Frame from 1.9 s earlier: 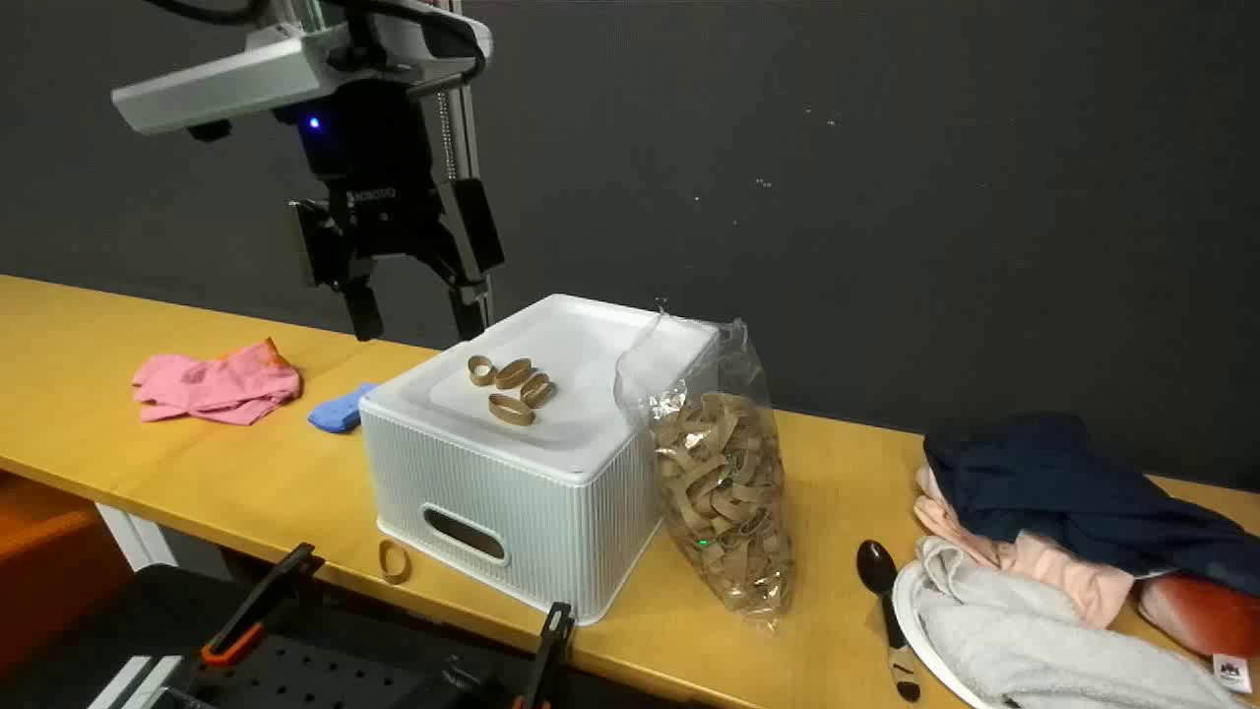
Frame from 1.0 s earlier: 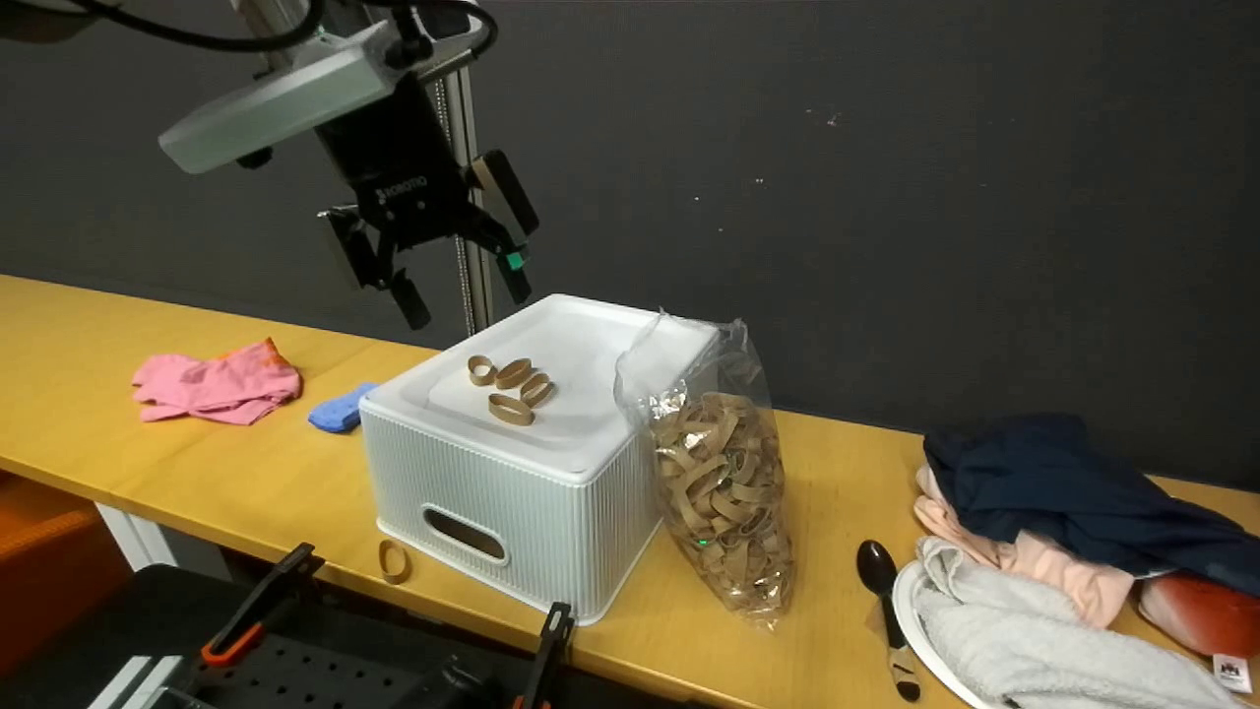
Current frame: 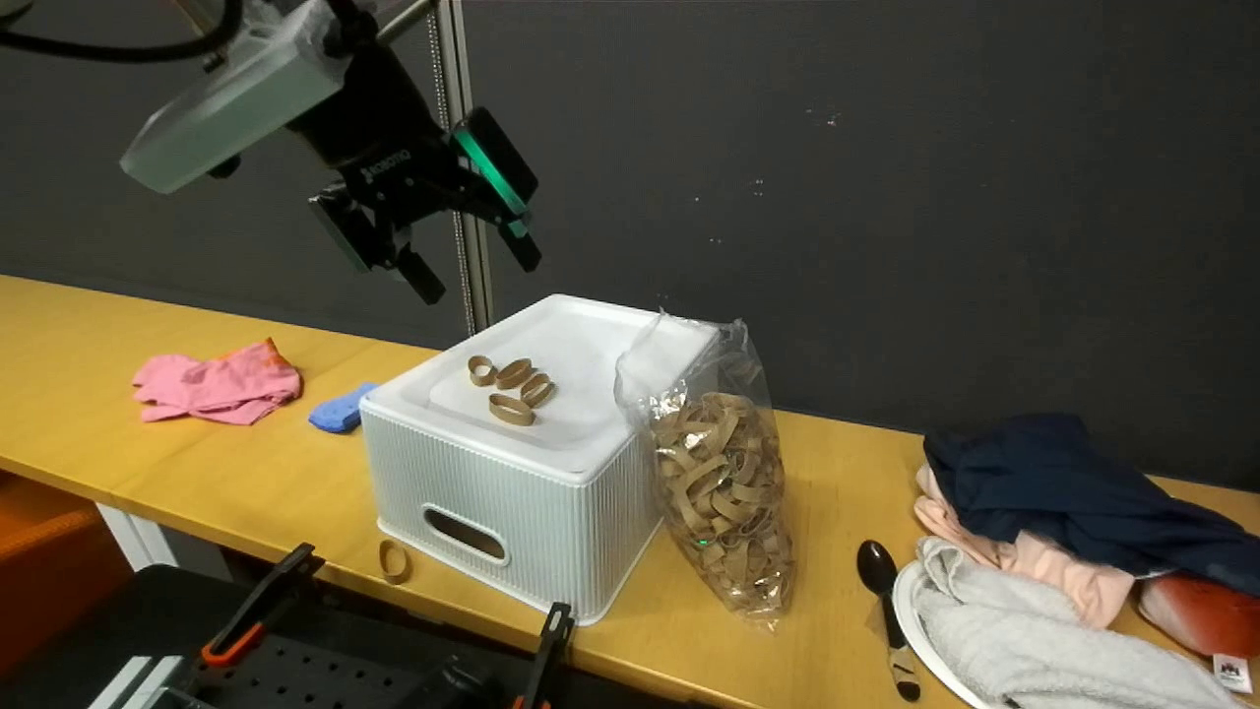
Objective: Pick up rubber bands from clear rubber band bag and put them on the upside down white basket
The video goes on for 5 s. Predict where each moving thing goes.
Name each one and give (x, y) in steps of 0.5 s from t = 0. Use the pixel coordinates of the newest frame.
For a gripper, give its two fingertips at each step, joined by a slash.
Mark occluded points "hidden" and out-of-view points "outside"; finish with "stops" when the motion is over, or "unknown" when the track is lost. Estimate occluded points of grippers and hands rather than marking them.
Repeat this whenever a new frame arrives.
bunch of tan rubber bands: (713, 449) (713, 449) (713, 449) (713, 449) (713, 449) (713, 449) (718, 452) (723, 457) (718, 468) (718, 486) (722, 496)
gripper: (530, 265)/(441, 295) (628, 284)/(526, 312) (686, 323)/(605, 342) (695, 293)/(677, 298) (695, 330)/(694, 330) (674, 367)/(673, 367) (695, 416)/(694, 416) (723, 413)/(691, 417) (746, 432)/(664, 440) (766, 470)/(671, 474) (768, 486)/(706, 488)

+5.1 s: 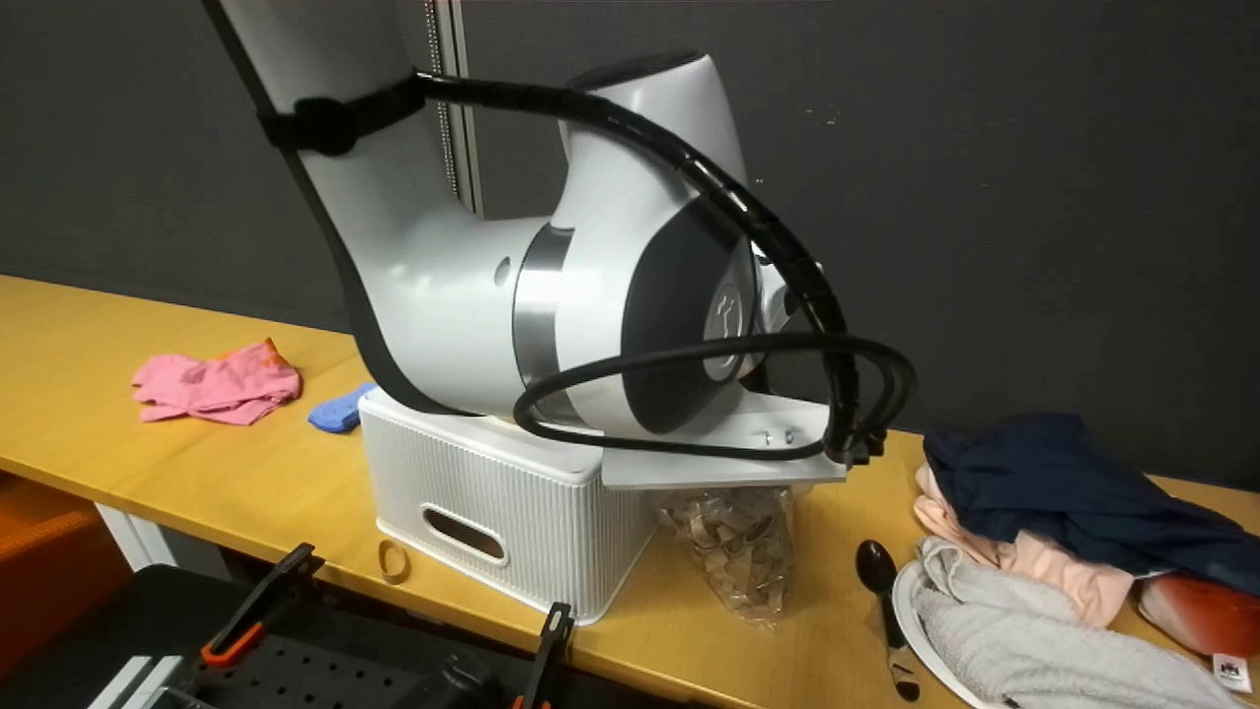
clear plastic bag of rubber bands: (722, 483) (725, 485) (731, 505) (745, 530) (767, 519) (783, 516) stops
bunch of tan rubber bands: (722, 498) (725, 501) (729, 512) (740, 536) (759, 520) (776, 515) (773, 521) (767, 527) (766, 519) (767, 508) (768, 496)
gripper: (765, 485)/(717, 487) (750, 481)/(745, 481) (767, 472)/(761, 473) (788, 506)/(781, 506) (807, 475)/(800, 475) (838, 463)/(771, 467) (833, 471)/(730, 474) (801, 474)/(721, 474) (791, 499)/(738, 496) (781, 487)/(776, 486) (786, 443)/(781, 443)

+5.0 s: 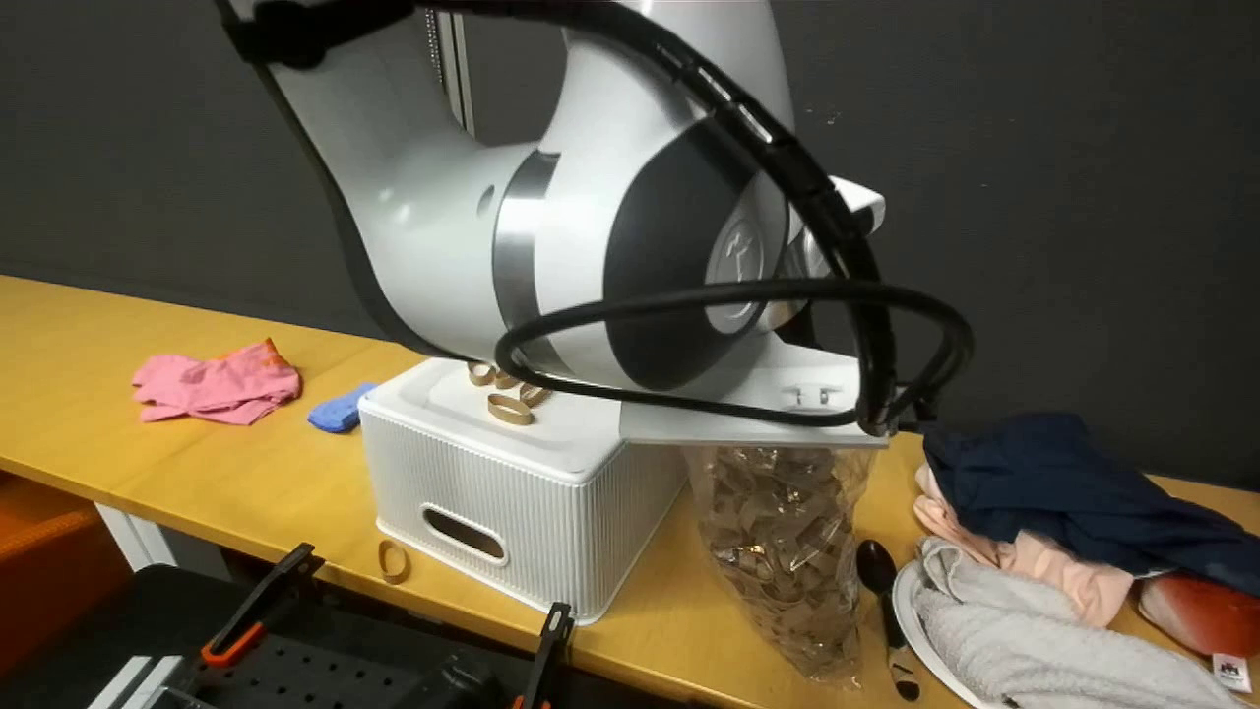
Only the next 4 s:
bunch of tan rubber bands: (768, 496) (755, 445) (756, 384) (760, 321) (788, 248) (714, 250) (626, 286) (590, 330) (583, 362)
gripper: (786, 443)/(781, 443) (768, 416)/(763, 416) (750, 371)/(744, 371) (756, 313)/(750, 313) (791, 237)/(784, 238) (729, 237)/(724, 238) (620, 279)/(617, 280) (589, 313)/(583, 314) (608, 311)/(560, 318)

